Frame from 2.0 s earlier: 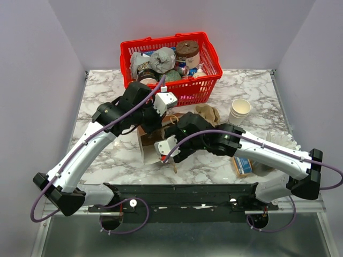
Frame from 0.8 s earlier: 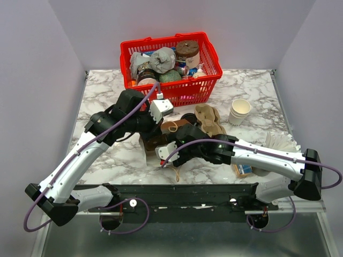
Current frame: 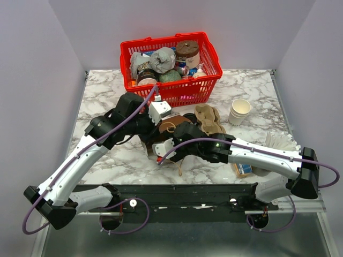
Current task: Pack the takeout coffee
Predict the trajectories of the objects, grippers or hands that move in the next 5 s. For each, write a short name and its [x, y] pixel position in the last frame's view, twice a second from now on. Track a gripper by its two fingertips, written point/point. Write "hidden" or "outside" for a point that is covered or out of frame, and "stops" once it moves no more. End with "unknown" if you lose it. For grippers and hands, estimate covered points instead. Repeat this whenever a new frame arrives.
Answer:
brown paper bag: [166, 139] [165, 137] [161, 135] [163, 138] [166, 140] [166, 139] [166, 136] [165, 133] [164, 130] [162, 129] [161, 127]
robot's left gripper: [160, 134]/[160, 134] [159, 132]/[159, 132] [153, 121]/[153, 121] [159, 130]/[159, 130] [164, 132]/[164, 132] [164, 134]/[164, 134] [163, 131]/[163, 131] [163, 126]/[163, 126] [161, 121]/[161, 121] [161, 119]/[161, 119] [159, 116]/[159, 116]
robot's right gripper: [177, 144]/[174, 127] [178, 141]/[175, 124] [175, 139]/[173, 122] [175, 141]/[173, 125] [177, 144]/[174, 128] [178, 145]/[174, 130] [179, 143]/[174, 128] [178, 138]/[173, 123] [176, 133]/[171, 119] [173, 134]/[168, 120] [169, 132]/[164, 117]

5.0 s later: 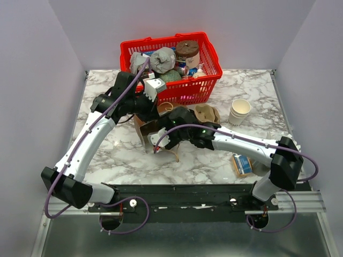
robot's right gripper: [169, 132]/[164, 117] [171, 132]/[165, 118] [172, 130]/[166, 116] [174, 130]/[168, 116] [171, 129]/[166, 114] [172, 128]/[167, 114] [172, 127]/[166, 113] [172, 126]/[167, 111] [172, 126]/[167, 111] [172, 127]/[166, 113] [167, 132]/[161, 118]

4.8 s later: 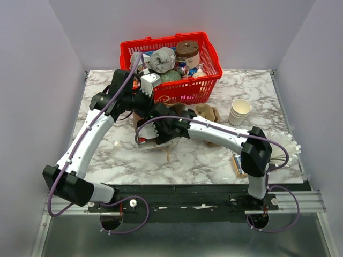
brown paper bag: [159, 125] [159, 124] [159, 124] [159, 124] [159, 123] [158, 123] [159, 124] [162, 126] [163, 128] [162, 130] [161, 133]
robot's left gripper: [158, 113]/[158, 113] [158, 114]/[158, 114] [158, 112]/[158, 112] [158, 112]/[158, 112] [157, 113]/[157, 113] [157, 114]/[157, 114] [158, 114]/[158, 114] [162, 113]/[162, 113] [165, 115]/[165, 115] [159, 121]/[159, 121] [156, 126]/[156, 126]
robot's right gripper: [168, 131]/[163, 117] [167, 132]/[162, 117] [170, 130]/[166, 115] [168, 128]/[164, 114] [168, 127]/[163, 112] [168, 126]/[163, 112] [169, 126]/[165, 112] [174, 131]/[169, 114] [177, 139]/[173, 120] [174, 147]/[168, 128] [172, 150]/[166, 131]

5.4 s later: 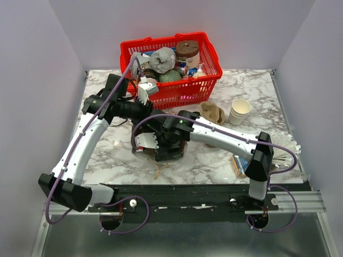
brown paper bag: [160, 134] [161, 128] [161, 124] [161, 120] stops
robot's left gripper: [156, 125]/[158, 128] [151, 109]/[161, 115] [145, 89]/[156, 94] [135, 83]/[148, 88] [131, 81]/[145, 87] [124, 76]/[140, 85] [131, 73]/[146, 84] [132, 75]/[147, 85] [132, 76]/[147, 86] stops
robot's right gripper: [171, 153]/[166, 134] [170, 142]/[166, 123] [166, 128]/[164, 109] [164, 109]/[166, 90] [161, 90]/[168, 69] [232, 90]/[248, 76] [255, 133]/[261, 127] [257, 138]/[261, 134] [278, 126]/[285, 124] [277, 133]/[283, 130] [276, 135]/[280, 133]

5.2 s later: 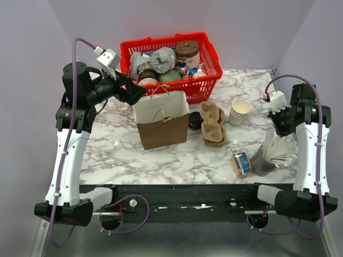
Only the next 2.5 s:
white wrapped straw: [271, 148] [281, 126] [254, 91] [192, 89] [170, 101] [160, 115]
robot's left gripper: [133, 78]/[147, 88] [135, 77]/[149, 85] [133, 70]/[148, 79] [119, 74]/[137, 81] [108, 75]/[129, 82] [109, 77]/[130, 83]
robot's right gripper: [278, 133]/[278, 133] [299, 97]/[299, 97] [274, 76]/[274, 76] [210, 65]/[210, 65] [170, 76]/[170, 76] [162, 82]/[171, 64]

